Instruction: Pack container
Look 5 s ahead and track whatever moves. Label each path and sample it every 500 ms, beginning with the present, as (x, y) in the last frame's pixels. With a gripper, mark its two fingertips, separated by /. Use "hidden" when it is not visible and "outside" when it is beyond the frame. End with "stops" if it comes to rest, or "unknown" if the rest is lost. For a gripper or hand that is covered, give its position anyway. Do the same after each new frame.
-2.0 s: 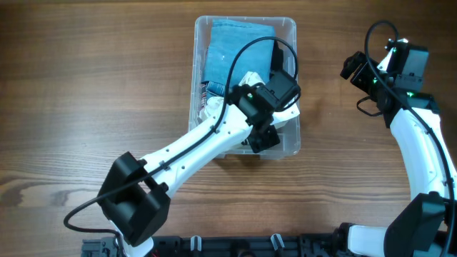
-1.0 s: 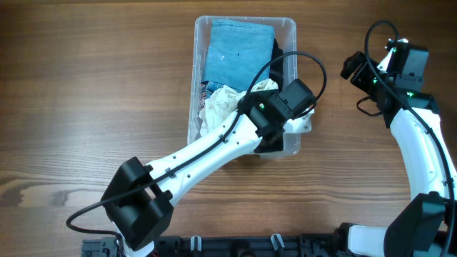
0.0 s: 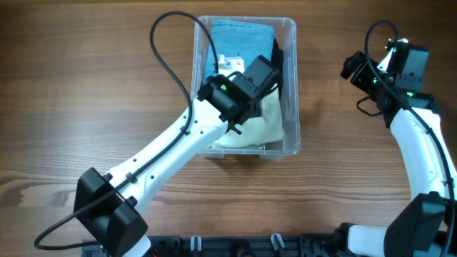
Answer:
robot's left gripper: (213, 102)/(243, 100) (222, 118)/(222, 118) (228, 120)/(228, 120) (245, 90)/(245, 90) (260, 99)/(260, 99) (253, 91)/(253, 91) (273, 105)/(273, 105) (267, 100)/(267, 100) (256, 102)/(256, 102) (244, 104)/(245, 104) (221, 89)/(248, 90)

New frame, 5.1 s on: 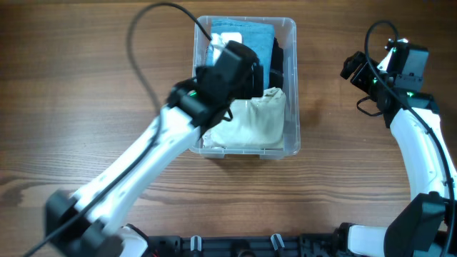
robot's left gripper: (217, 74)/(255, 75) (155, 41)/(197, 31) (144, 56)/(185, 46) (150, 59)/(189, 51) (144, 82)/(184, 76) (155, 78)/(193, 70) (122, 116)/(156, 106) (120, 131)/(153, 123) (112, 137)/(145, 130) (117, 136)/(149, 130) (118, 138)/(151, 133)

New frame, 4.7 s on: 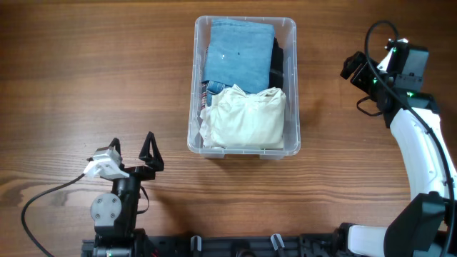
robot's right gripper: (347, 62)/(376, 79) (347, 62)/(376, 79) (347, 62)/(376, 79) (347, 62)/(376, 79) (347, 62)/(376, 79) (347, 61)/(377, 79) (393, 46)/(434, 63) (357, 109)/(399, 116) (330, 128)/(372, 126) (328, 128)/(370, 125) (322, 131)/(361, 128)

